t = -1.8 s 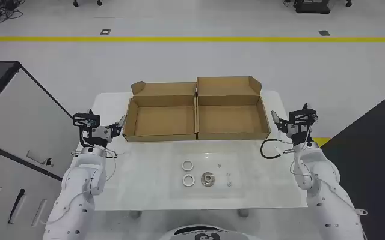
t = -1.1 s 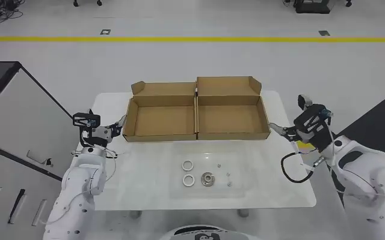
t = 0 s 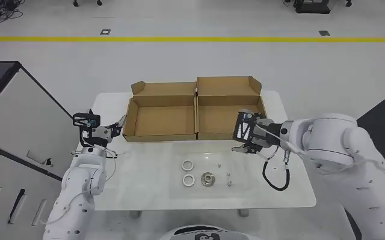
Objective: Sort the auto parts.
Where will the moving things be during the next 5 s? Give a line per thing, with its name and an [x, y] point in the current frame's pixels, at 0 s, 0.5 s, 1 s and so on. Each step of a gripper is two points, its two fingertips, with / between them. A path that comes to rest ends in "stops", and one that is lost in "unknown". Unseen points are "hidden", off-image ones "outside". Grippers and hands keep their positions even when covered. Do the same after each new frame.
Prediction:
robot's right gripper: [233, 152]/[244, 110] [235, 173]/[237, 132] [239, 183]/[235, 143] [238, 189]/[232, 150] [234, 185]/[228, 147] [234, 185]/[228, 147] [234, 187]/[229, 149] [234, 186]/[229, 156] [233, 186]/[229, 164] [232, 186]/[228, 168] [232, 186]/[229, 170]

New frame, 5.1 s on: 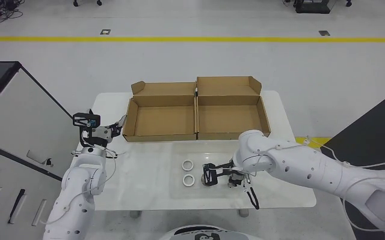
silver hex bolt: [229, 184] [229, 184] [229, 184] [228, 181] [228, 172] [228, 167] [222, 158] [208, 142] [199, 126] [196, 120] [207, 111]
robot's right gripper: [232, 186]/[229, 170] [231, 186]/[229, 170] [230, 185]/[228, 172] [229, 178]/[229, 178] [227, 169]/[227, 169] [230, 160]/[230, 160] [225, 151]/[225, 151] [201, 136]/[201, 136] [195, 115]/[194, 115] [195, 115]/[194, 115] [198, 104]/[198, 104]

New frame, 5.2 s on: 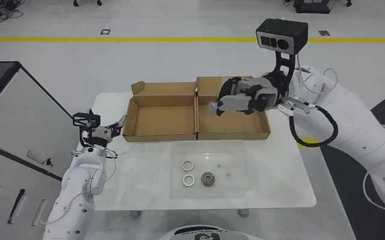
silver hex bolt: [214, 107] [263, 107] [292, 103] [356, 97] [290, 106] [297, 104] [278, 105] [266, 105] [279, 103] [292, 102] [277, 86]
robot's right gripper: [211, 102]/[211, 101] [254, 101]/[253, 100] [279, 96]/[277, 95] [358, 87]/[357, 87] [265, 101]/[264, 100] [304, 93]/[303, 92] [292, 90]/[291, 89] [271, 97]/[270, 97] [294, 97]/[293, 97] [294, 97]/[293, 97] [264, 82]/[264, 81]

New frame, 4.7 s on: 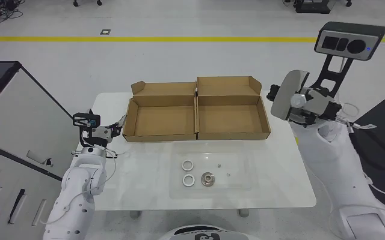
silver hex bolt: [298, 101] [263, 76] [227, 72] [227, 80] [236, 96] [245, 112] [247, 119] [247, 123] [249, 124] stops
robot's right gripper: [288, 96]/[287, 96] [262, 73]/[262, 73] [229, 70]/[230, 70] [229, 78]/[229, 78] [239, 94]/[239, 94] [247, 111]/[247, 111] [251, 117]/[251, 117] [252, 122]/[252, 122] [245, 126]/[255, 118] [236, 114]/[256, 94] [228, 137]/[243, 106]

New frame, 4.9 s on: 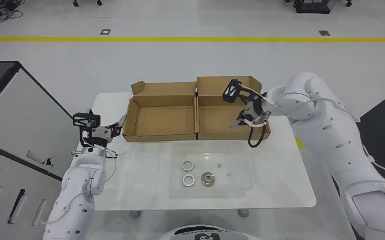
robot's right gripper: [230, 128]/[247, 100] [229, 161]/[237, 126] [231, 168]/[236, 132] [228, 184]/[231, 147] [224, 184]/[228, 152] [230, 181]/[231, 163] [231, 182]/[232, 166] [229, 181]/[230, 166] [229, 180]/[230, 166] [229, 177]/[230, 167] [230, 172]/[230, 171]

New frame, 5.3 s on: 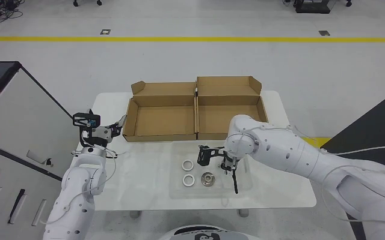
silver socket screw: [226, 172] [219, 164] [218, 159] [220, 152] [231, 136] [269, 125] [324, 118] [338, 111] [324, 103] [310, 95] [282, 98]
robot's right gripper: [228, 170]/[228, 170] [227, 159]/[227, 159] [220, 158]/[220, 158] [220, 148]/[220, 148] [222, 133]/[222, 133] [279, 118]/[278, 118] [299, 117]/[298, 117] [331, 118]/[330, 118] [254, 112]/[253, 112] [300, 102]/[299, 102] [252, 112]/[251, 112]

